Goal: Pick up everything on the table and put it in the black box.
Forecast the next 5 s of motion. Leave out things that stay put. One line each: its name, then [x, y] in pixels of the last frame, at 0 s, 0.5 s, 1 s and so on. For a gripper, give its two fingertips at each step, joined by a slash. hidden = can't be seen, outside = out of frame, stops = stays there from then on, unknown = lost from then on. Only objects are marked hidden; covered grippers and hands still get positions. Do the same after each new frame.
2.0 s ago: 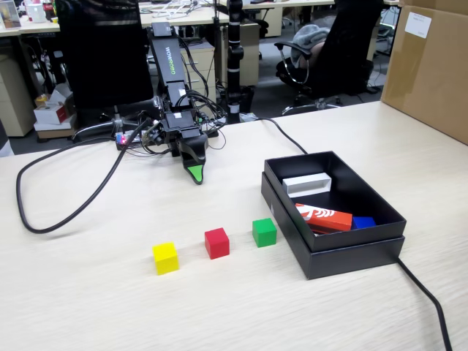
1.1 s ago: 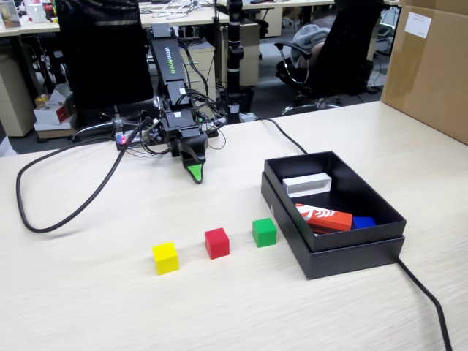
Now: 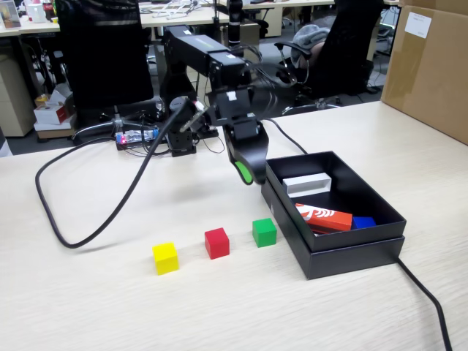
green cube: [265, 233] [265, 233] [265, 233] [266, 217] [269, 180] [271, 142] [291, 159] [316, 190] [322, 200] stops
black robot gripper: [249, 184]/[261, 183] [254, 214]/[267, 223] [258, 223]/[272, 235] [262, 214]/[275, 225] [265, 181]/[279, 188] [268, 148]/[282, 150] [280, 156]/[297, 158] [294, 174]/[316, 177] [293, 158]/[316, 156] [240, 181]/[257, 183] [212, 222]/[223, 234]

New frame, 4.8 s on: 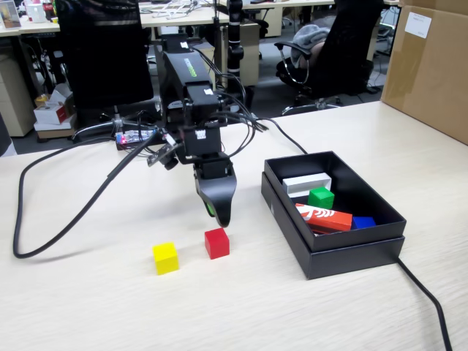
red cube: [217, 243] [217, 243] [216, 239] [243, 198] [289, 153] [299, 180] [299, 205] stops
black robot gripper: [213, 216]/[224, 226] [211, 233]/[221, 246] [212, 234]/[219, 248] [240, 201]/[249, 209] [285, 159]/[302, 160] [294, 174]/[312, 177] [294, 175]/[314, 178] [224, 182]/[236, 182] [174, 225]/[179, 234] [161, 244]/[165, 258] [159, 248]/[162, 263]

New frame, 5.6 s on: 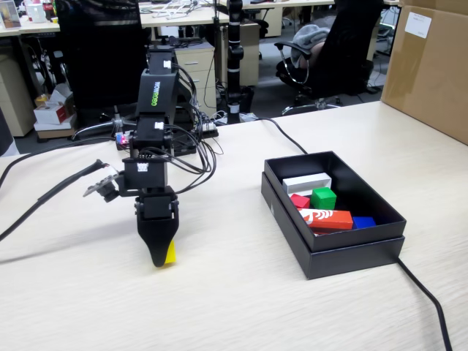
yellow cube: [164, 250] [211, 187] [284, 171] [303, 183] [304, 190] stops
black robot gripper: [158, 251]/[159, 266] [202, 195]/[210, 200] [276, 178]/[291, 179] [291, 181]/[310, 182] [253, 173]/[270, 164] [215, 175]/[227, 160] [199, 187]/[202, 168] stops

